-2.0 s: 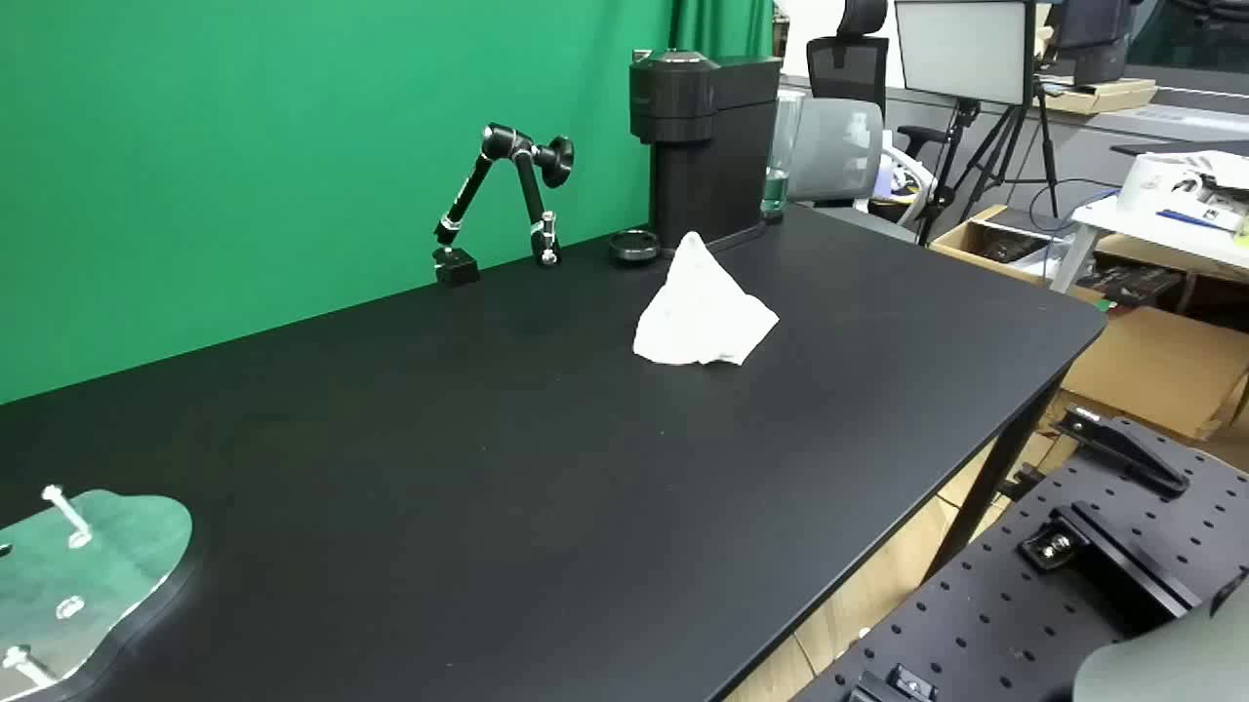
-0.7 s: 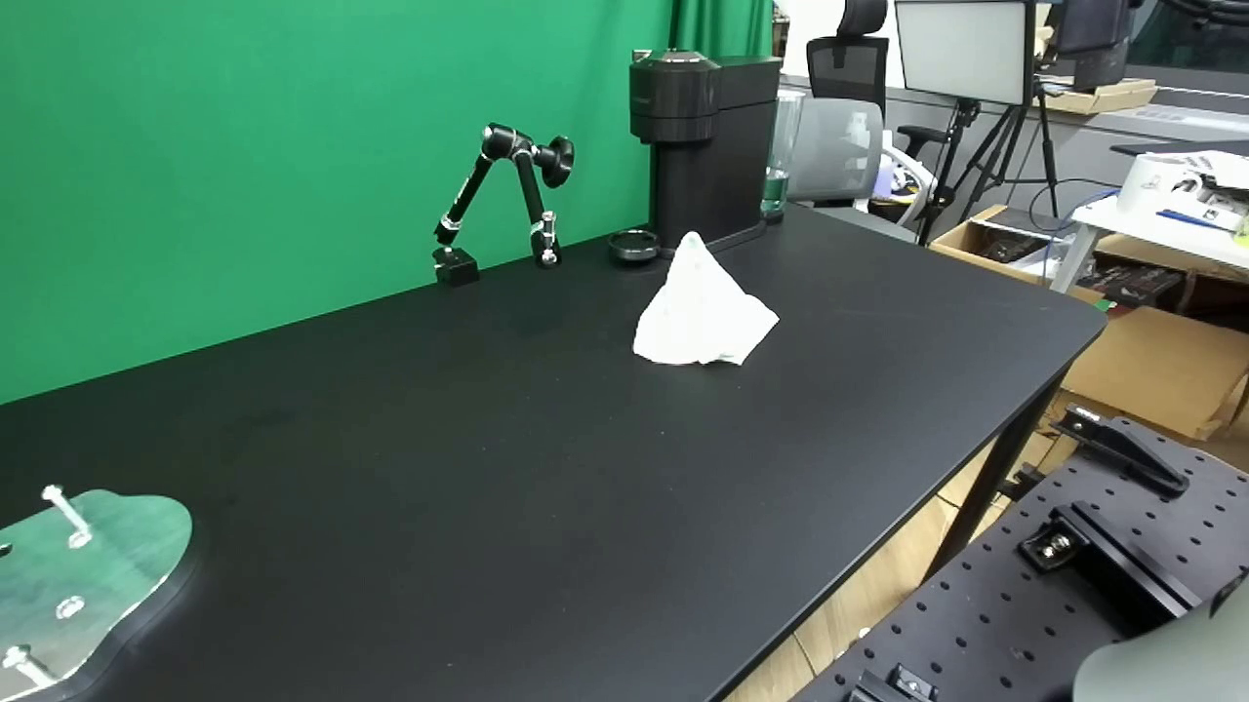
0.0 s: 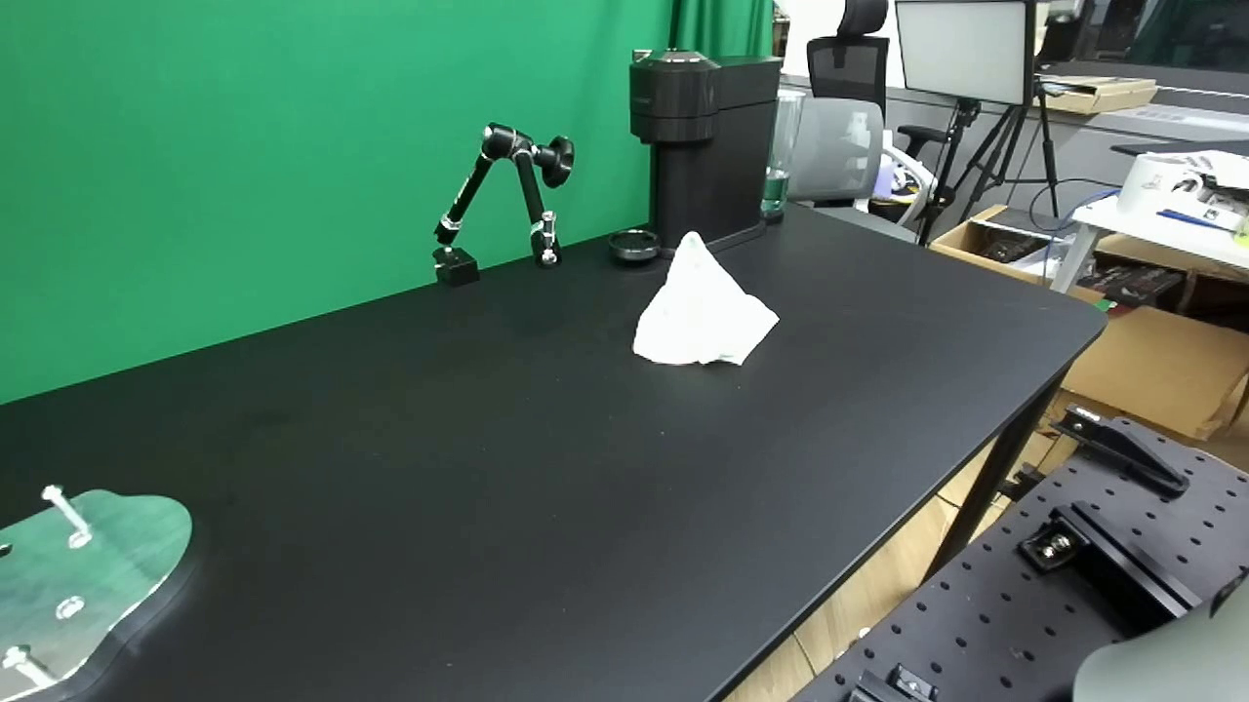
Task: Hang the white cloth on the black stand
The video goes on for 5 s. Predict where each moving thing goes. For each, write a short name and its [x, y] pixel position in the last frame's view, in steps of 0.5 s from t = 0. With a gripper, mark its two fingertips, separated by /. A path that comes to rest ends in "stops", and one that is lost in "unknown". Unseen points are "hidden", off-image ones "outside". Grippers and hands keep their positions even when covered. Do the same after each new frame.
white cloth: [701, 312] [701, 312] [701, 312] [701, 312] [701, 312] [701, 312] [701, 312] [701, 312] [701, 312] [700, 312] [662, 299]
gripper: [1107, 43]/[1057, 55] [1039, 35]/[990, 50] [952, 72]/[913, 87] [951, 69]/[914, 84] [951, 69]/[914, 84] [892, 118]/[860, 139] [779, 195]/[748, 234] [746, 230]/[714, 272] [727, 238]/[693, 276] [711, 257]/[695, 274] [666, 236]/[665, 237]

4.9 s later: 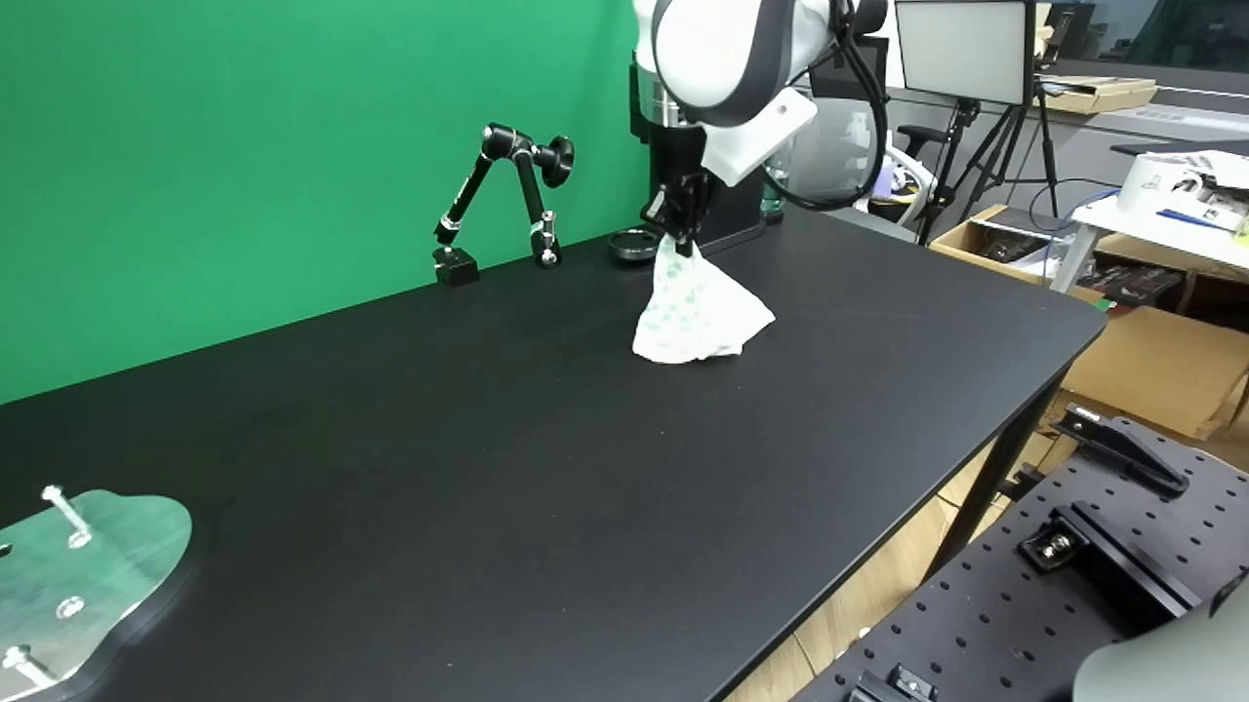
white cloth: [695, 308] [570, 273] [525, 196] [485, 164] [478, 171] [499, 184] [520, 197] [547, 222] [572, 230] stops
gripper: [685, 247]/[683, 249] [579, 184]/[578, 185] [483, 105]/[482, 106] [452, 77]/[450, 78] [436, 53]/[435, 54] [468, 78]/[466, 79] [515, 102]/[514, 102] [578, 129]/[577, 130] [643, 169]/[642, 170] [658, 190]/[656, 191] [629, 202]/[628, 202]

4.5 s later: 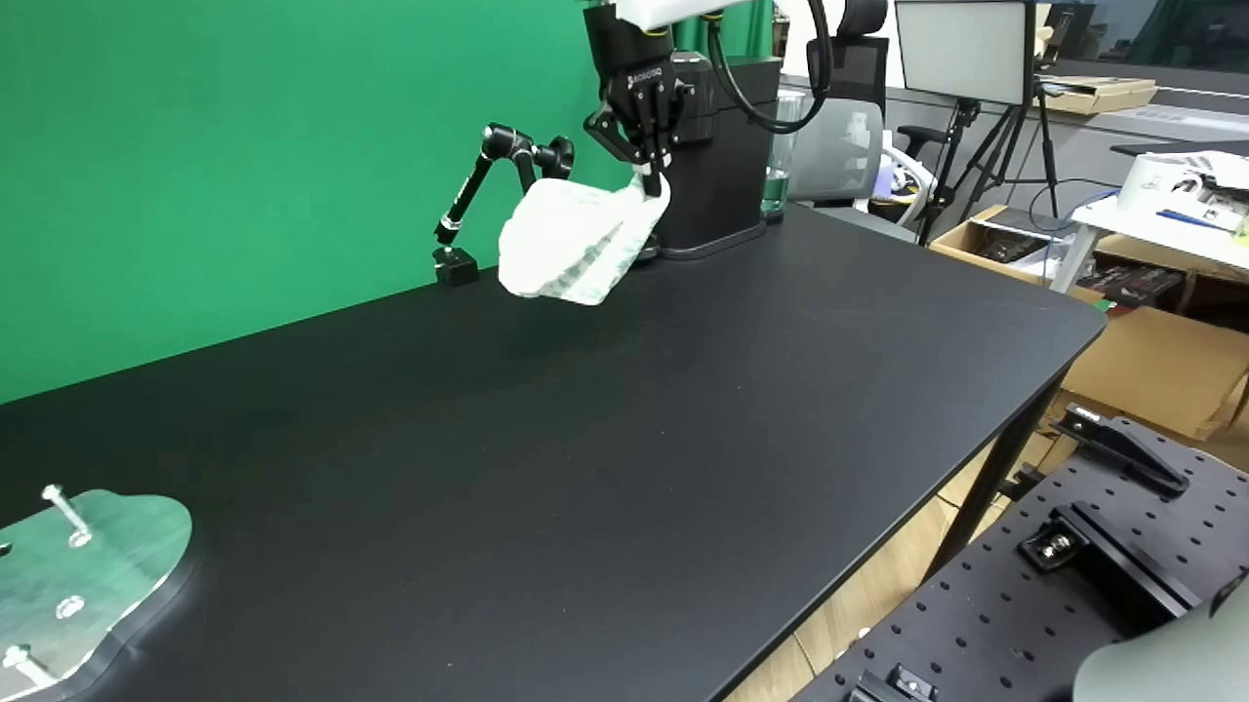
white cloth: [578, 238] [568, 239] [558, 239] [542, 238] [483, 218] [527, 229] [527, 214] stops
gripper: [657, 191]/[655, 192] [627, 202]/[625, 202] [589, 195]/[587, 195] [522, 155]/[521, 155] [498, 138]/[496, 138] [545, 147]/[544, 147] [591, 151]/[589, 151] [626, 189]/[624, 189] [651, 197]/[625, 203] [672, 177]/[614, 188] [753, 149]/[691, 168]

